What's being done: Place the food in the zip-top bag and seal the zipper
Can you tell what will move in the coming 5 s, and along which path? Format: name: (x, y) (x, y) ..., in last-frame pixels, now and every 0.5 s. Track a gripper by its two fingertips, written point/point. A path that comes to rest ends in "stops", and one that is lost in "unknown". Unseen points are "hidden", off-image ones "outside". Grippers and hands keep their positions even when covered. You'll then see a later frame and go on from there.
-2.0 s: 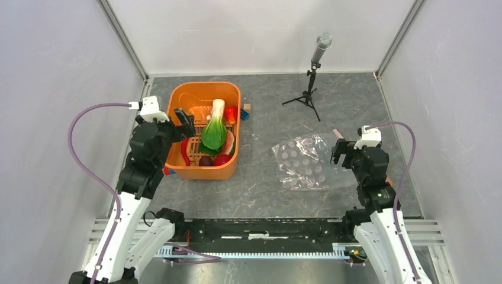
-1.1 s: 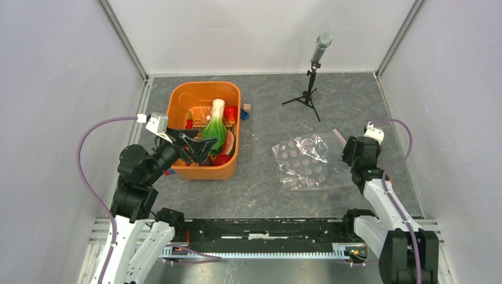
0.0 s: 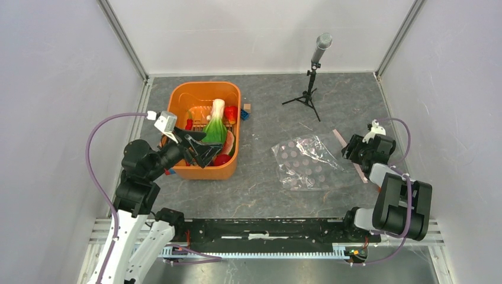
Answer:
clear dotted zip-top bag: (315, 161) (310, 162) (306, 162) (302, 163) (297, 165) (292, 166) (284, 169) (282, 168) (282, 170) (290, 154) (303, 146)
robot's left gripper: (207, 133)/(222, 142) (210, 133)/(225, 143) (214, 133)/(227, 143) (215, 133)/(228, 144) (215, 134)/(228, 145) (217, 135)/(229, 146) (218, 136)/(230, 146) (219, 136)/(231, 146) (220, 136)/(232, 146) (228, 137)/(239, 147) (246, 137)/(259, 147)
robot's right gripper: (343, 150)/(355, 154) (345, 151)/(345, 151) (337, 151)/(347, 155) (337, 153)/(338, 153) (331, 153)/(337, 154) (324, 154)/(327, 155) (317, 160)/(319, 160) (311, 159)/(311, 158) (311, 162)/(314, 162) (320, 143)/(320, 143) (361, 113)/(361, 113)

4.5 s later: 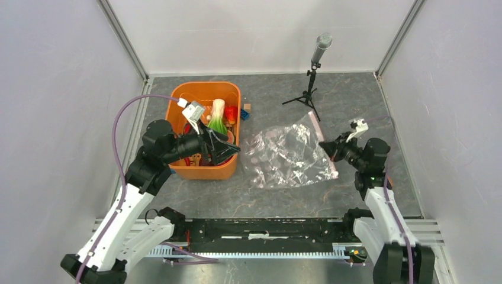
clear dotted zip-top bag: (290, 154) (303, 146) (317, 138) (314, 134) (310, 133) (309, 133) (315, 137) (320, 141) stops
robot's left gripper: (228, 137)/(240, 147) (246, 137)/(259, 147) (271, 143)/(285, 150) (286, 142)/(302, 146) (287, 138)/(302, 140) (286, 139)/(301, 141) (285, 136)/(299, 137) (288, 137)/(303, 138) (287, 140)/(301, 142) (284, 140)/(299, 141) (285, 143)/(298, 144)
robot's right gripper: (320, 142)/(320, 142) (361, 113)/(361, 113) (328, 142)/(328, 142) (307, 148)/(307, 148) (302, 146)/(302, 146) (300, 147)/(300, 147) (299, 151)/(299, 151) stops

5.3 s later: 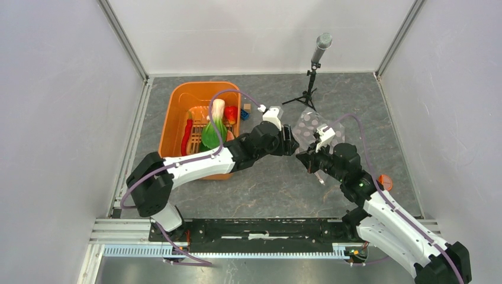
clear dotted zip-top bag: (318, 140) (321, 144) (320, 144) (320, 154) (319, 155) (320, 154) (317, 149) (313, 148) (309, 149) (308, 146) (308, 144)
robot's left gripper: (285, 143)/(298, 144) (287, 144)/(300, 145) (292, 145)/(297, 146) (292, 147)/(292, 147) (292, 144)/(292, 144) (290, 147)/(290, 147) (290, 142)/(290, 142) (284, 147)/(284, 147) (272, 151)/(272, 151) (268, 148)/(282, 151) (244, 138)/(265, 146)
robot's right gripper: (297, 155)/(297, 155) (295, 157)/(295, 157) (294, 159)/(294, 159) (293, 158)/(297, 155) (294, 156)/(303, 151) (289, 159)/(298, 155) (296, 157)/(302, 155) (304, 152)/(304, 152) (307, 147)/(307, 147) (302, 148)/(302, 148) (299, 149)/(299, 149)

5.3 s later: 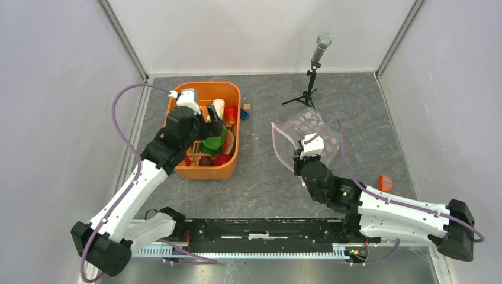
clear dotted zip-top bag: (307, 144) (305, 144) (303, 144) (302, 144) (301, 143) (301, 142) (297, 142) (294, 143) (294, 145) (293, 145) (295, 149)
green and white bok choy: (215, 127) (215, 127) (215, 128) (215, 125) (221, 126) (235, 157) (248, 165) (256, 170) (255, 169) (259, 167) (263, 164)
robot's left gripper: (201, 125)/(223, 122) (205, 128)/(225, 124) (203, 134)/(221, 131) (210, 129)/(213, 129) (217, 132)/(219, 132) (231, 169)/(233, 170) (247, 176)/(249, 176) (250, 175)/(252, 175) (253, 170)/(256, 170) (254, 169)/(256, 170) (265, 164)/(268, 164)
robot's right gripper: (296, 150)/(296, 150) (293, 151)/(293, 151) (292, 150)/(292, 150) (294, 150)/(294, 150) (294, 147)/(294, 147) (294, 146)/(294, 146) (288, 147)/(288, 147) (287, 148)/(287, 148) (279, 155)/(279, 155) (277, 160)/(277, 160) (274, 165)/(274, 165)

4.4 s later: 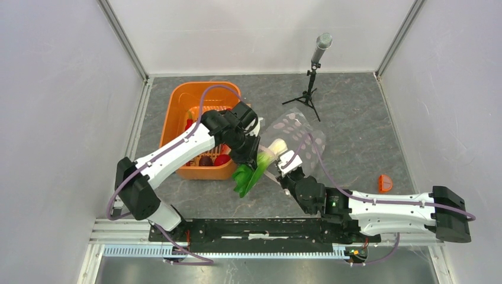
clear dotted zip-top bag: (293, 144) (295, 149) (297, 153) (293, 149) (290, 143) (287, 148) (285, 155) (281, 147) (294, 136) (302, 151) (291, 157)
green and white bok choy: (259, 167) (262, 164) (266, 162) (273, 158) (285, 154) (285, 157) (280, 161) (277, 158) (299, 154) (309, 164) (293, 168)
robot's left gripper: (253, 170)/(256, 170) (264, 164)/(267, 165) (261, 158)/(276, 162) (252, 143)/(269, 152) (233, 139)/(251, 149) (257, 153)/(271, 157) (250, 155)/(262, 156) (259, 161)/(259, 161) (291, 112)/(291, 112) (282, 151)/(282, 151) (266, 141)/(266, 141)
robot's right gripper: (277, 160)/(277, 160) (274, 165)/(274, 165) (278, 161)/(278, 161) (280, 156)/(280, 156) (293, 122)/(293, 122) (286, 137)/(286, 137) (286, 136)/(286, 136) (289, 134)/(289, 134) (324, 121)/(324, 121) (304, 130)/(304, 130) (295, 140)/(295, 140)

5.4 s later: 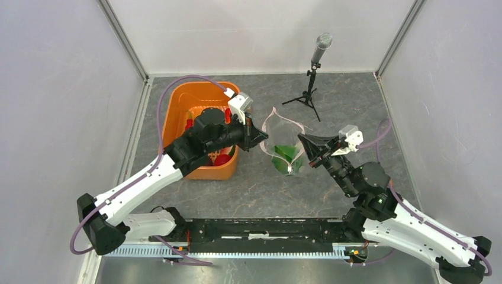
clear dotted zip-top bag: (283, 142) (288, 154) (287, 157) (288, 156) (289, 155) (294, 152) (295, 150) (294, 151) (291, 152) (285, 154) (281, 156)
green and white bok choy: (286, 157) (291, 162) (293, 163) (293, 163) (296, 160) (299, 156) (299, 155) (298, 155) (297, 157) (289, 159) (283, 162)
red-orange bell pepper: (231, 117) (231, 117) (231, 117) (231, 117) (231, 117) (231, 117) (226, 117) (232, 129) (245, 149) (263, 161) (267, 155)
robot's left gripper: (268, 135)/(268, 135) (258, 153)/(261, 155) (233, 127)/(253, 134) (198, 119)/(218, 114) (211, 118)/(228, 113) (224, 116)/(237, 111) (223, 118)/(232, 115) (209, 119)/(218, 117) (234, 139)/(241, 143) (259, 157)/(266, 161) (265, 144)/(277, 146)
robot's right gripper: (299, 133)/(299, 133) (288, 151)/(288, 151) (285, 149)/(285, 149) (285, 150)/(285, 150) (289, 149)/(289, 149) (288, 149)/(288, 149) (291, 143)/(291, 143) (292, 146)/(292, 146) (290, 147)/(290, 147) (278, 148)/(278, 148) (276, 151)/(276, 151)

